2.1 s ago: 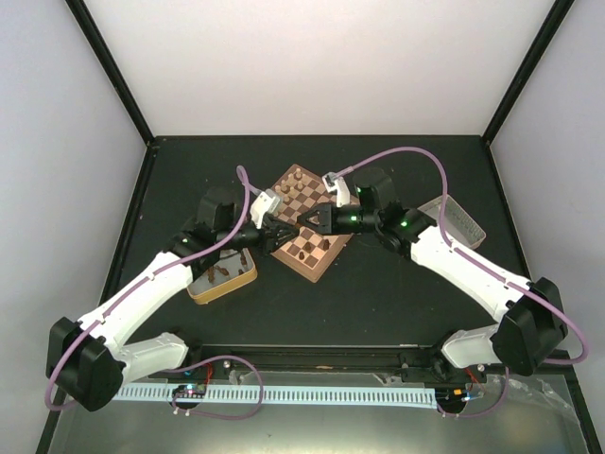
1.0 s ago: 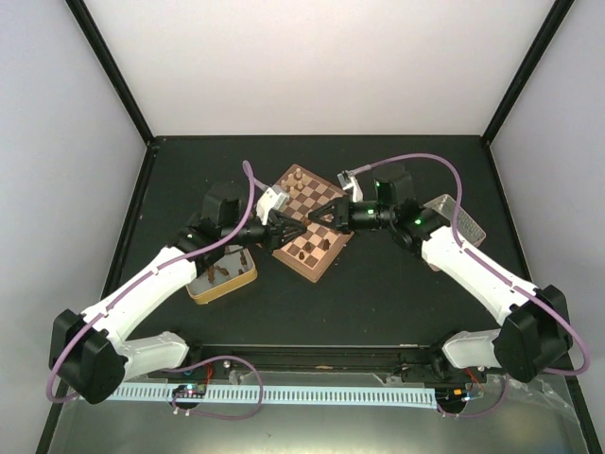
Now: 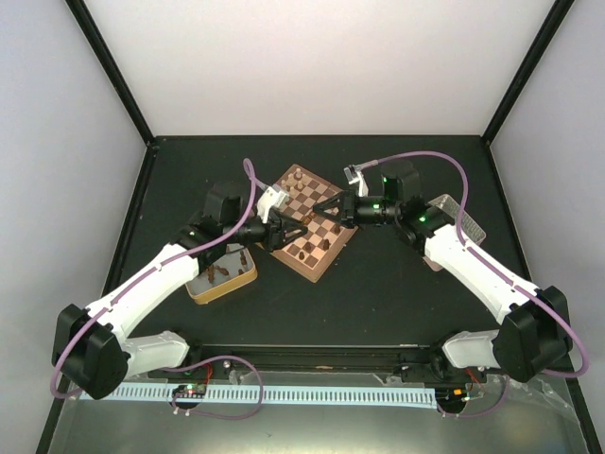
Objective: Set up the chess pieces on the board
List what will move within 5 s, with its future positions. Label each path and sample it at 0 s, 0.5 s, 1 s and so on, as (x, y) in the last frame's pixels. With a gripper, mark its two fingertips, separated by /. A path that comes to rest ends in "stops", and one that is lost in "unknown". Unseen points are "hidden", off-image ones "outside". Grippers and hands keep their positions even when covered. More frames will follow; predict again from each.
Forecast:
left gripper: (306, 226)/(307, 232) (305, 225)/(305, 230) (281, 224)/(279, 229) (267, 222)/(265, 227) (259, 219)/(257, 224) (261, 220)/(259, 225) (263, 221)/(261, 226) stops
right gripper: (313, 206)/(314, 210) (319, 204)/(320, 207) (329, 227)/(327, 234) (324, 242)/(323, 250) (320, 255)/(319, 263) (316, 252)/(315, 260) (313, 251)/(312, 258) (311, 248)/(311, 256) (309, 246)/(310, 255) stops

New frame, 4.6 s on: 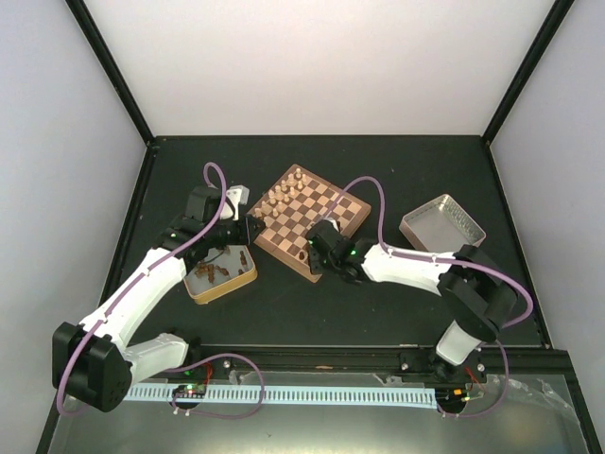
dark chess pawn: hidden hidden hidden (291, 226) (293, 226) (294, 226) (291, 221) (291, 212) (295, 216) (297, 222) (290, 238)
left gripper: (266, 222)/(264, 227) (266, 222)/(264, 227) (271, 224)/(270, 228) (289, 228)/(288, 233) (295, 228)/(294, 233) (295, 227)/(295, 232) (288, 218)/(293, 228) (290, 210)/(291, 217) (295, 214)/(294, 219) (298, 219)/(295, 223) (293, 235)/(287, 237)
right gripper: (307, 245)/(309, 255) (305, 244)/(308, 255) (302, 239)/(305, 249) (296, 223)/(299, 229) (293, 220)/(296, 225) (291, 219)/(295, 224) (294, 212)/(295, 216) (297, 206)/(298, 211) (322, 210)/(324, 220) (345, 217)/(348, 230) (353, 232)/(355, 245)

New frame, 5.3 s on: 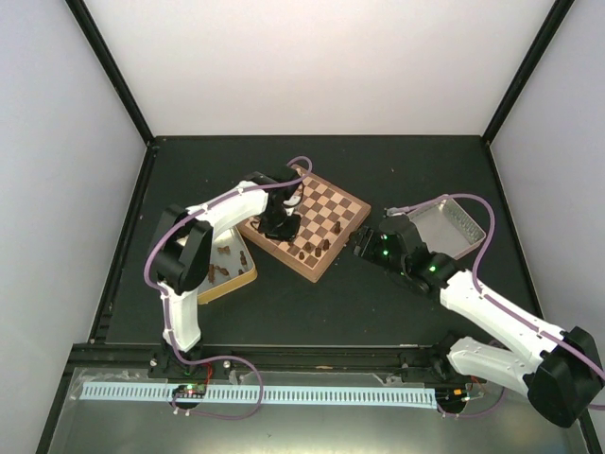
dark chess pawn: (291, 240) (292, 241) (303, 239) (313, 236) stops
left gripper: (294, 238)/(288, 239) (295, 239)/(289, 240) (305, 237)/(300, 238) (316, 234)/(310, 236) (319, 237)/(312, 237) (322, 232)/(315, 231) (268, 236)/(260, 238) (219, 255)/(210, 262) (218, 255)/(210, 261) (218, 254)/(210, 259) (228, 250)/(220, 254)
right gripper: (355, 234)/(355, 250) (354, 235)/(354, 251) (358, 235)/(356, 252) (361, 235)/(357, 253) (361, 235)/(357, 253) (361, 235)/(357, 253) (354, 235)/(352, 251) (345, 235)/(347, 248) (344, 235)/(346, 248) (345, 235)/(347, 248) (339, 231)/(340, 243)

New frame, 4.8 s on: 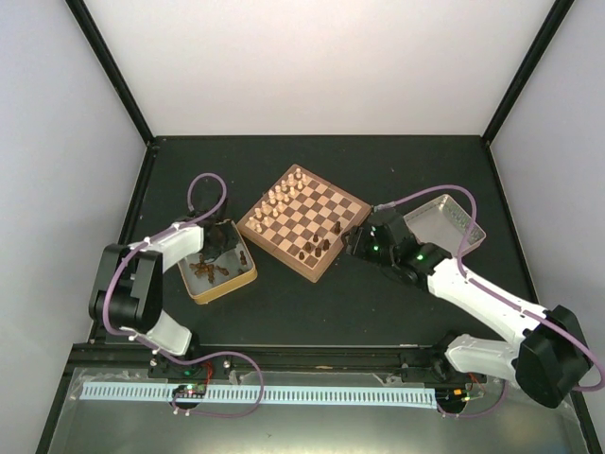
left gripper: (218, 253)/(210, 258) (247, 242)/(242, 247) (276, 230)/(274, 235) (295, 222)/(294, 228) (297, 221)/(296, 227) (290, 216)/(289, 222) (283, 211)/(281, 217) (273, 205)/(270, 213) (268, 203)/(264, 211) stops
right gripper: (345, 235)/(347, 248) (326, 224)/(327, 233) (306, 213)/(307, 219) (293, 207)/(295, 212) (292, 210)/(296, 216) (303, 222)/(306, 229) (314, 235)/(316, 243) (314, 254)/(315, 262) (309, 264)/(309, 272) (308, 264)/(308, 272) (307, 256)/(310, 267)

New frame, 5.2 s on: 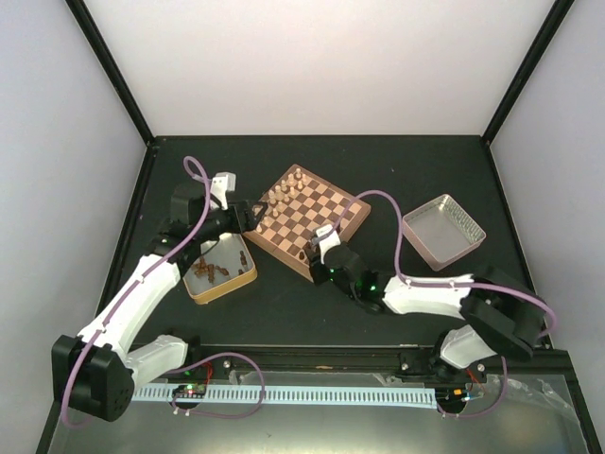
dark chess piece: (211, 273) (211, 273) (211, 273) (208, 272) hidden hidden hidden (265, 225) (274, 227) (276, 224) (285, 214)
left gripper: (268, 203)/(264, 211) (235, 229)/(233, 237) (220, 265)/(213, 269) (212, 270)/(204, 273) (215, 261)/(209, 264) (220, 249)/(215, 255) (226, 238)/(222, 246) (260, 223)/(258, 229) (276, 226)/(275, 231) (278, 225)/(277, 229) (286, 217)/(288, 223)
right gripper: (306, 252)/(311, 265) (321, 234)/(324, 249) (320, 235)/(322, 250) (315, 232)/(317, 249) (307, 232)/(312, 249) (300, 233)/(307, 249) (292, 233)/(302, 248) (267, 210)/(277, 222) (267, 212)/(272, 220) (270, 215)/(276, 221) (284, 202)/(287, 210)

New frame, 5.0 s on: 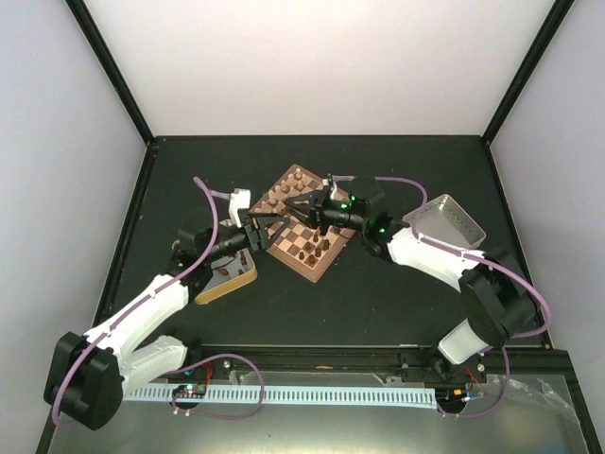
dark chess piece: (285, 214) (289, 211) (291, 211) (297, 212) hidden (331, 232) stops
left gripper: (286, 217)/(289, 222) (288, 212)/(289, 216) (291, 209)/(290, 214) (298, 209)/(296, 213) (326, 224)/(321, 226) (335, 228)/(328, 229) (335, 229)/(328, 230) (334, 231)/(327, 232) (306, 233)/(298, 235) (278, 235)/(270, 238) (252, 238)/(245, 242)
right gripper: (285, 201)/(288, 209) (290, 206)/(292, 216) (294, 205)/(296, 222) (341, 199)/(352, 215) (386, 222)/(384, 235) (400, 230)/(394, 243) (401, 231)/(395, 245) (401, 231)/(395, 245) (394, 230)/(390, 245) (387, 229)/(384, 245) (381, 228)/(379, 245)

